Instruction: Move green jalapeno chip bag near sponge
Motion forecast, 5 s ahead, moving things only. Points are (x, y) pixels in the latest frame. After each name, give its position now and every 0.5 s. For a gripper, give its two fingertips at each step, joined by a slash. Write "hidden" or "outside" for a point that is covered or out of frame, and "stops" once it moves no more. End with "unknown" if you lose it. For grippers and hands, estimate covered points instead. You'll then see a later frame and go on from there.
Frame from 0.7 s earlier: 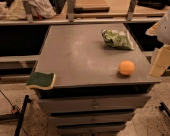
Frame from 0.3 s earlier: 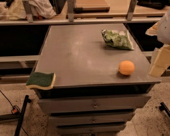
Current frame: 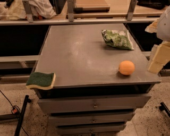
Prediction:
green jalapeno chip bag: (118, 40) (118, 40) (118, 40) (118, 40) (118, 40) (118, 40) (118, 40) (118, 40) (115, 39) (109, 37) (96, 39)
robot gripper with beige fingers: (151, 71)/(146, 30) (143, 60)/(143, 22) (136, 54)/(141, 18) (129, 49)/(139, 18) (121, 44)/(137, 17) (115, 44)/(129, 21) (112, 44)/(122, 27) (111, 45)/(116, 35) (109, 42)/(112, 35) (105, 39)/(108, 33) (93, 43)/(95, 35)

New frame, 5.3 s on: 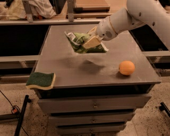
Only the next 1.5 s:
green jalapeno chip bag: (86, 43) (74, 50) (67, 52) (62, 52)
robot gripper with beige fingers: (84, 47)/(86, 38) (73, 53)/(74, 44) (65, 55)/(67, 45) (61, 54)/(62, 45)

